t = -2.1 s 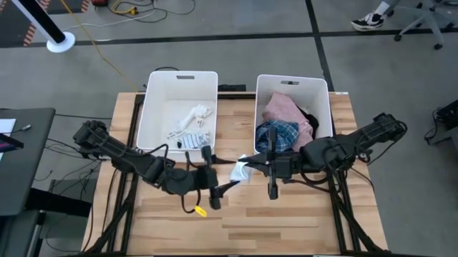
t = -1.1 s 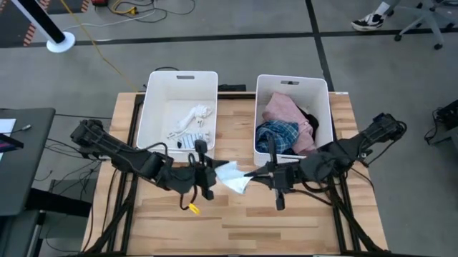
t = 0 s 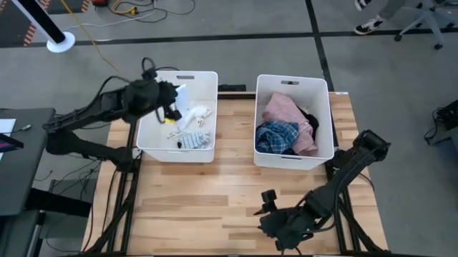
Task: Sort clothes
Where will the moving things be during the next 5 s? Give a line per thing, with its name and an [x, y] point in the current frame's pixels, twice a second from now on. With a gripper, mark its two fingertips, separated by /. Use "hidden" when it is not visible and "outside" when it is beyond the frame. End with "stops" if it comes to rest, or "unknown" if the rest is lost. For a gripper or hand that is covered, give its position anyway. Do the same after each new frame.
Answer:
white sock: [180, 101] [183, 114] [186, 122] stops
robot's left gripper: [181, 87]/[181, 87] [182, 101]/[182, 101] [178, 118]/[178, 118] [175, 107]/[178, 115] [171, 98]/[175, 109] [183, 112]/[184, 124] [191, 133]/[190, 147] [180, 156]/[178, 172] [166, 186]/[163, 201] [161, 190]/[157, 204] [152, 211]/[142, 223]
robot's right gripper: [259, 228]/[255, 216] [259, 234]/[256, 221] [259, 234]/[256, 221] [260, 234]/[256, 222] [259, 234]/[255, 221] [247, 226]/[244, 214] [242, 208]/[238, 195] [257, 195]/[254, 181] [276, 189]/[272, 175] [286, 191]/[282, 181] [297, 205]/[290, 197]

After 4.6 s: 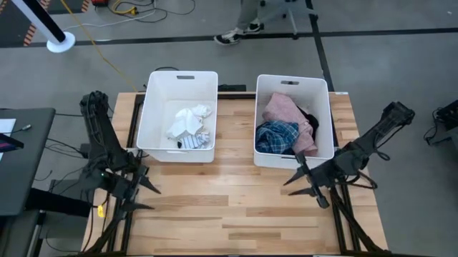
robot's left gripper: [161, 194]/[155, 208] [151, 210]/[141, 222] [155, 205]/[147, 215] [166, 193]/[161, 203] [177, 182]/[174, 192] stops
robot's right gripper: [288, 195]/[283, 185] [299, 204]/[292, 196] [301, 200]/[295, 192] [290, 191]/[286, 183] [281, 175]/[280, 171] [282, 178]/[281, 174] [284, 184]/[282, 180] stops

